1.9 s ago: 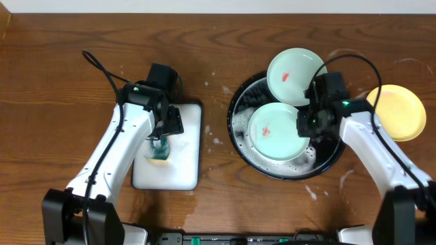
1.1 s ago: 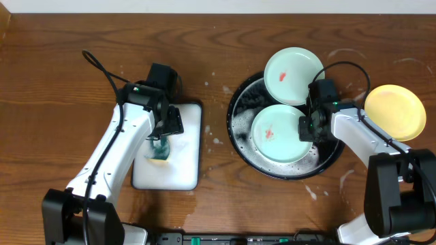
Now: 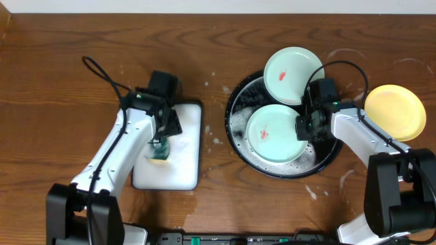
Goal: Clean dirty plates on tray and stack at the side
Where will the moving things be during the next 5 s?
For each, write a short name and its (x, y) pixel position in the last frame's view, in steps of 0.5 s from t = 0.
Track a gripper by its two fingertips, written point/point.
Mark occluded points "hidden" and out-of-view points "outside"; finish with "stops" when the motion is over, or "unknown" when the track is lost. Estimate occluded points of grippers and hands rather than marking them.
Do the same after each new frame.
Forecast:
mint green plate: (294, 76) (294, 76) (294, 76) (294, 76) (294, 76) (295, 76) (296, 76) (296, 76) (296, 76) (301, 78) (302, 79)
green and yellow sponge: (159, 149) (161, 149) (168, 149) (169, 150) (170, 150) (169, 150) (170, 155) (170, 156) (168, 154) (224, 119) (262, 139)
rectangular tray of white foam: (167, 146) (167, 146) (172, 151) (172, 151) (172, 152) (172, 152) (173, 155) (173, 156) (172, 161) stops
robot's left gripper: (146, 132)/(171, 126) (158, 137)/(165, 136) (165, 135)/(174, 133) (165, 144)/(177, 142) (164, 145)/(177, 142) (166, 131)/(181, 130) (168, 136)/(176, 136) (165, 141)/(178, 140) (169, 144)/(171, 144) (226, 110)/(227, 110) (264, 133)/(266, 133)
robot's right gripper: (306, 132)/(306, 132) (305, 132)/(305, 132) (305, 132)/(305, 132) (305, 132)/(305, 132) (305, 133)/(305, 133) (305, 133)/(305, 133) (305, 134)/(305, 134) (305, 134)/(305, 134) (305, 134)/(305, 134) (298, 135)/(298, 135) (297, 135)/(297, 135)

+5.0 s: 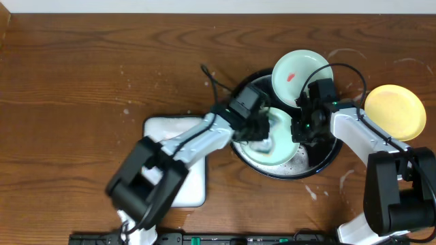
mint green plate: (302, 79) (309, 82) (310, 83) (308, 82) (312, 84) (316, 85) (307, 81) (308, 82) (318, 87) (313, 84) (312, 83)
green and yellow sponge: (262, 139) (253, 142) (254, 138) (258, 147) (255, 140) (258, 130) (267, 144) (261, 150) (253, 133) (272, 141) (255, 133)
robot's left gripper: (264, 133)/(266, 133) (250, 132)/(252, 132) (257, 129)/(259, 129) (274, 143)/(276, 143) (245, 128)/(246, 128) (262, 120)/(263, 120) (270, 135)/(271, 135) (252, 143)/(254, 143) (246, 121)/(247, 121) (273, 128)/(275, 128) (253, 125)/(255, 125)

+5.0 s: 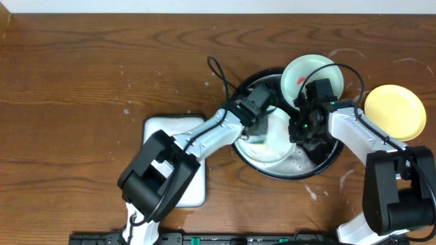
mint green plate: (266, 134) (264, 132) (264, 133) (266, 135) (276, 131) (282, 125) (285, 119) (287, 115) stops
green and yellow sponge: (255, 133) (249, 126) (232, 131) (194, 156) (179, 166) stops
robot's left gripper: (253, 125)/(255, 125) (243, 118)/(244, 118) (225, 107)/(227, 107) (175, 142)/(183, 141) (167, 146)/(192, 142) stops
robot's right gripper: (295, 137)/(295, 137) (294, 137)/(294, 137) (295, 137)/(295, 137) (293, 134)/(293, 134) (306, 129)/(306, 129) (316, 116)/(316, 116) (312, 111)/(312, 111) stops

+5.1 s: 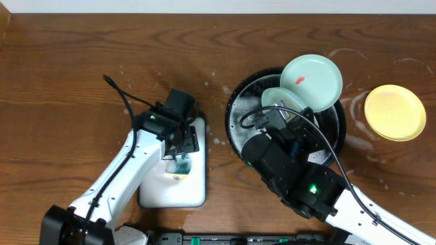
mint green plate: (289, 113) (289, 113) (289, 113) (289, 113) (289, 110) (309, 105) (402, 103) (396, 112) stops
robot's right gripper: (309, 110)/(309, 110) (309, 110)/(309, 110) (309, 110)/(309, 110) (309, 110)/(309, 110) (315, 110)/(315, 110) (346, 109)/(346, 109) (433, 131)/(433, 131) (421, 115)/(428, 127) (332, 87)/(349, 90) (337, 83)/(355, 87) (339, 97)/(339, 97)

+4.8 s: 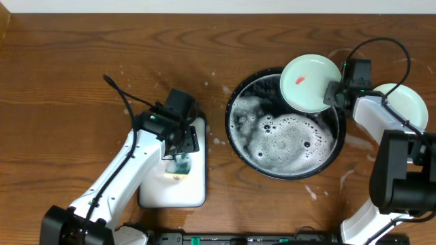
mint green plate: (311, 83) (309, 96) (295, 127) (290, 127) (285, 127) stops
robot's left gripper: (167, 146)/(193, 142) (167, 146)/(193, 142) (167, 146)/(193, 142) (167, 146)/(193, 142) (167, 146)/(193, 142) (167, 146)/(193, 142) (171, 147)/(189, 145) (182, 142)/(183, 142) (170, 147)/(189, 145) (185, 152)/(187, 152) (166, 148)/(184, 144)
robot's right gripper: (336, 92)/(344, 94) (340, 100)/(340, 100) (326, 133)/(326, 133) (310, 123)/(320, 124) (310, 128)/(322, 129) (314, 130)/(316, 131) stops

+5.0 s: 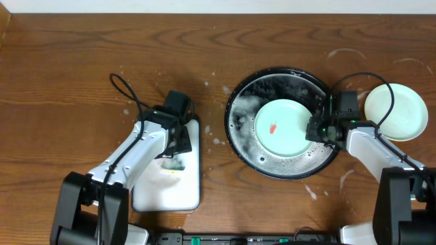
mint green plate: (285, 128) (285, 128) (281, 129) (277, 131) (274, 133) (272, 133) (270, 132) (272, 133) (271, 137) (267, 134) (273, 136)
green and yellow sponge: (173, 161) (173, 161) (174, 148) (225, 127) (257, 134) (264, 140) (263, 133) (272, 137) (264, 140) (254, 135) (269, 142)
robot's left gripper: (166, 148)/(184, 144) (175, 144)/(177, 144) (175, 132)/(177, 132) (225, 106)/(227, 106) (266, 128)/(268, 129) (257, 126)/(259, 126) (257, 117)/(259, 117) (277, 124)/(279, 124) (264, 129)/(265, 130) (249, 120)/(251, 121) (272, 127)/(274, 127)
robot's right gripper: (313, 130)/(313, 130) (313, 130)/(313, 130) (310, 131)/(310, 131) (307, 133)/(307, 133) (300, 132)/(300, 132) (300, 133)/(300, 133) (298, 134)/(298, 134) (301, 133)/(301, 133) (300, 134)/(300, 134) (295, 133)/(295, 133) (301, 132)/(301, 132)

